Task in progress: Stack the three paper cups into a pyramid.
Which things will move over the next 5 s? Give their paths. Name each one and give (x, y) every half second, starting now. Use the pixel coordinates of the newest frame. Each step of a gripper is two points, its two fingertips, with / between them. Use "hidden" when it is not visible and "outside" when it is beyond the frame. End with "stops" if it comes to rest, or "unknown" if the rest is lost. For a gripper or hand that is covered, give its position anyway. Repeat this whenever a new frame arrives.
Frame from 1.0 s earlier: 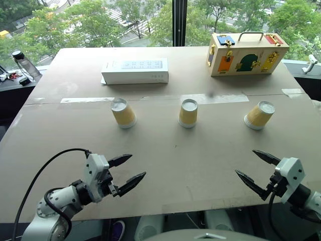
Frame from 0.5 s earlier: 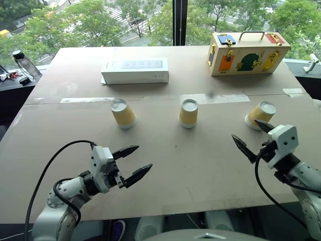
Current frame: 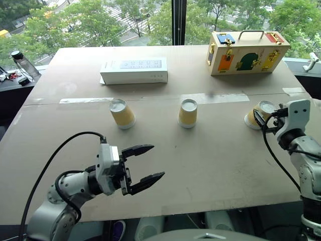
yellow paper cup: (259, 116) (260, 115) (220, 129) (206, 137) (205, 140) (205, 140) (205, 140) (205, 140) (208, 140) stops
yellow paper cup: (188, 113) (188, 113) (188, 113) (188, 113) (188, 113) (188, 113) (184, 114) (179, 115) (175, 144) (182, 139) (185, 138)
left gripper: (154, 146)/(165, 173) (155, 148)/(165, 175) (140, 157)/(149, 182) (134, 160)/(143, 186) (131, 154)/(140, 178) (154, 115)/(168, 131) (168, 107)/(179, 120) (177, 103)/(186, 114) (172, 129)/(179, 144) (180, 125)/(188, 141) (183, 124)/(192, 140)
right gripper: (273, 105)/(253, 109) (267, 104)/(255, 107) (225, 114)/(211, 126) (210, 122)/(198, 137) (207, 124)/(194, 144) (229, 119)/(214, 144) (249, 131)/(229, 156) (264, 144)/(240, 168) (253, 148)/(233, 175) (251, 152)/(233, 181) (252, 151)/(233, 179)

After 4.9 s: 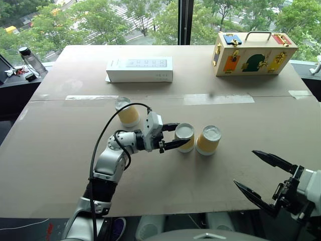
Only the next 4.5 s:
yellow paper cup: (127, 112) (127, 112) (124, 113) (127, 112) (128, 112) (164, 100) (189, 110) (203, 122) (205, 123) (206, 124)
left gripper: (183, 124)/(191, 139) (186, 126)/(194, 142) (167, 124)/(175, 142) (122, 114)/(138, 123) (120, 105)/(135, 109) (160, 90)/(173, 97) (188, 97)/(198, 111) (204, 107)/(213, 126) (207, 107)/(215, 128) (211, 105)/(217, 131)
right gripper: (252, 151)/(233, 180) (252, 149)/(233, 178) (248, 144)/(230, 173) (239, 138)/(224, 169) (238, 139)/(225, 169) (244, 141)/(228, 170) (257, 150)/(237, 176) (270, 155)/(249, 180) (276, 142)/(261, 172) (278, 135)/(268, 168)

